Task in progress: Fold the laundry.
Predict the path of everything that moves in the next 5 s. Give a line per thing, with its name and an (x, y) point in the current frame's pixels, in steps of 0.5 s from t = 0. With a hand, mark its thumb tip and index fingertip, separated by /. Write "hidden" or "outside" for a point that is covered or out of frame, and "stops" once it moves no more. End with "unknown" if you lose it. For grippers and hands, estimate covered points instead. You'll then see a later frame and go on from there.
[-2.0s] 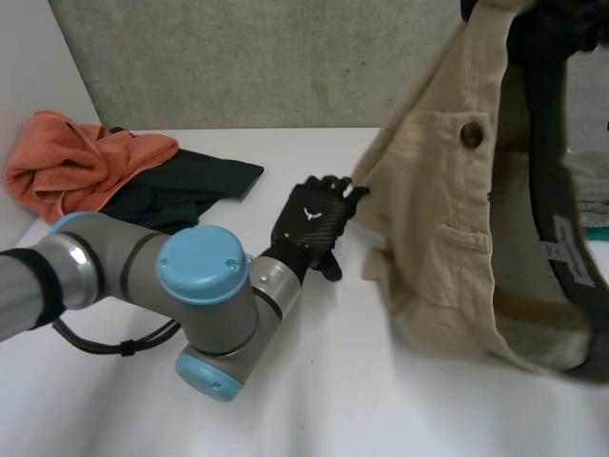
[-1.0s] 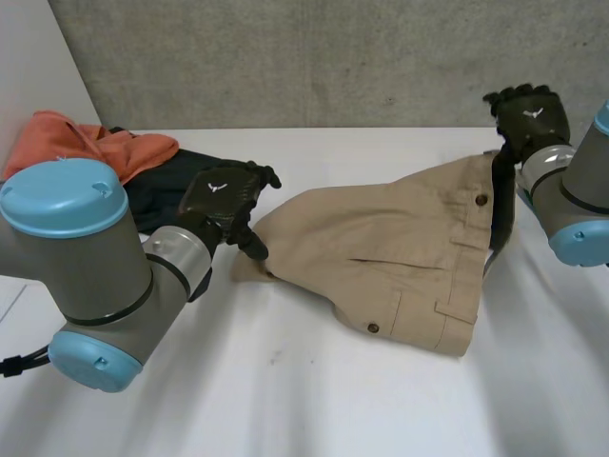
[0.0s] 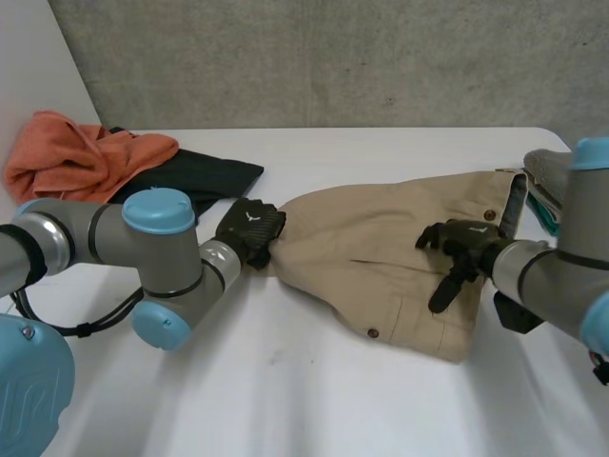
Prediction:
khaki shorts: (398, 256) (372, 142) (351, 153) (316, 176) (311, 250) (313, 309) (306, 317) (300, 314) (295, 312) (292, 311) (298, 313)
left robot hand: (264, 263)/(279, 234) outside (201, 43)/(217, 29) (207, 153)/(221, 130) (211, 320)/(226, 292) (203, 317)/(228, 273) (191, 269)/(219, 214) (178, 275)/(205, 220) (169, 280)/(193, 227) (173, 276)/(188, 243) (169, 307)/(183, 265)
right robot hand: (435, 307)/(419, 246) outside (462, 52)/(450, 21) (419, 134)/(405, 110) (435, 286)/(417, 270) (466, 361)/(447, 347) (464, 360)/(446, 345) (455, 358)/(436, 342) (448, 355)/(429, 338) (446, 347)/(428, 330) (455, 340)/(435, 323)

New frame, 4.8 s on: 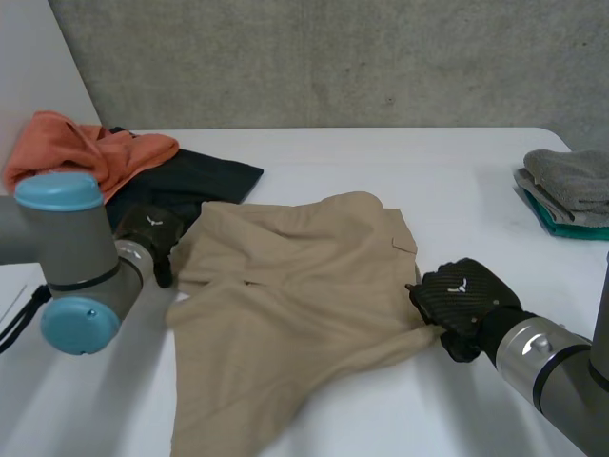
khaki shorts: (291, 310) (308, 317) (326, 324) (338, 343) (352, 286) (350, 282) (350, 283) (350, 283) (345, 280) (373, 288) (339, 300)
left robot hand: (166, 284)/(181, 239) (173, 341)/(187, 305) (181, 399)/(193, 372) (167, 405)/(181, 388) (244, 209)/(261, 188) (244, 198)/(279, 130) (239, 253)/(270, 171) (230, 256)/(262, 167) (240, 254)/(266, 158) (234, 253)/(260, 154) (225, 204)/(254, 95)
right robot hand: (443, 338)/(425, 321) (471, 344)/(450, 327) (499, 350)/(474, 334) (529, 355)/(496, 336) (480, 257)/(461, 236) (470, 240)/(445, 165) (476, 308)/(462, 294) (520, 325)/(491, 251) (471, 321)/(457, 289) (475, 261)/(445, 221) (359, 287)/(300, 209)

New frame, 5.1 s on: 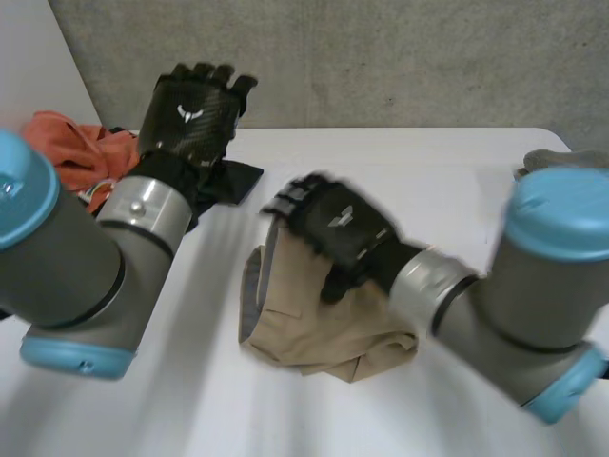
khaki shorts: (328, 302) (327, 302) (323, 301) (318, 298) (313, 296) (408, 247) (528, 188) (575, 163) stops
left robot hand: (224, 192)/(253, 81) (302, 277)/(324, 193) (269, 306)/(286, 230) (309, 287)/(354, 199) (350, 268)/(421, 167) (350, 246)/(423, 139) (340, 222)/(409, 111) (339, 205)/(410, 88) (188, 155)/(225, 49) (76, 169)/(88, 98) (70, 140)/(78, 104)
right robot hand: (329, 297)/(265, 210) (416, 292)/(391, 209) (402, 325)/(378, 251) (381, 329)/(353, 261) (359, 333)/(328, 272) outside outside outside (398, 213)/(350, 125) (414, 299)/(363, 216) (436, 322)/(386, 240)

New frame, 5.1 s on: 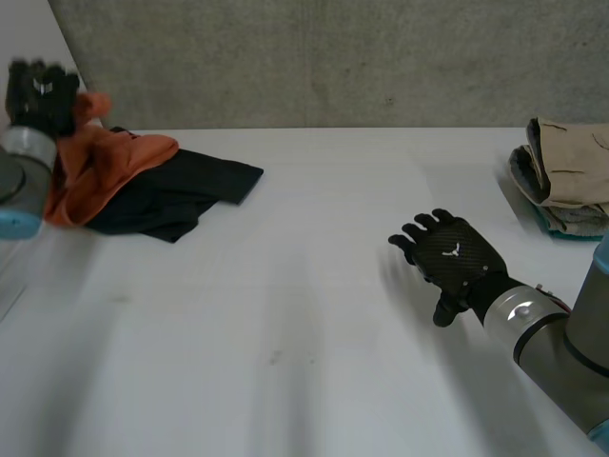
orange towel: (88, 162) (316, 236) (344, 268) (342, 262) (339, 256) (333, 228) (351, 211) (330, 237) (314, 300) (285, 273) (285, 290)
left robot hand: (69, 129)/(76, 100) (359, 225)/(375, 166) (251, 225)/(277, 144) (251, 227)/(279, 164) (251, 229)/(282, 183) (236, 253)/(285, 182) (251, 277)/(287, 221) (261, 266)/(278, 235) (258, 263)/(259, 243) (254, 176)/(252, 154) (234, 169)/(233, 149)
right robot hand: (441, 321)/(391, 239) (490, 266)/(462, 172) (481, 316)/(443, 226) (468, 304)/(436, 235) (455, 292)/(429, 244) (451, 203)/(426, 171) (428, 131)/(409, 104) (431, 150)/(415, 117) (461, 186)/(439, 96) (366, 330)/(353, 239) (385, 267)/(373, 238)

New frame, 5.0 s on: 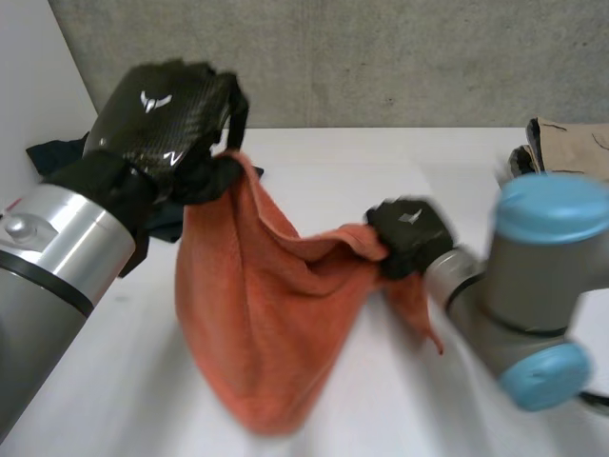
orange towel: (285, 290) (305, 282) (324, 273) (343, 265) (339, 201) (340, 185) (337, 202) (331, 222) (324, 242) (322, 249) (322, 249)
left robot hand: (234, 169)/(233, 149) (233, 210)/(235, 187) (231, 251)/(238, 225) (229, 291)/(240, 264) (195, 150)/(196, 124) (188, 112)/(191, 87) (186, 164)/(195, 136) (174, 231)/(186, 197) (162, 299)/(178, 257) (160, 323)/(178, 278) (165, 318)/(185, 272)
right robot hand: (385, 267)/(373, 238) (396, 278)/(380, 244) (407, 289)/(388, 250) (418, 301)/(395, 256) (495, 190)/(476, 155) (511, 111)/(498, 81) (499, 122)/(488, 94) (495, 178)/(483, 153) (491, 235)/(479, 213) (487, 263)/(474, 240) (483, 270)/(470, 248)

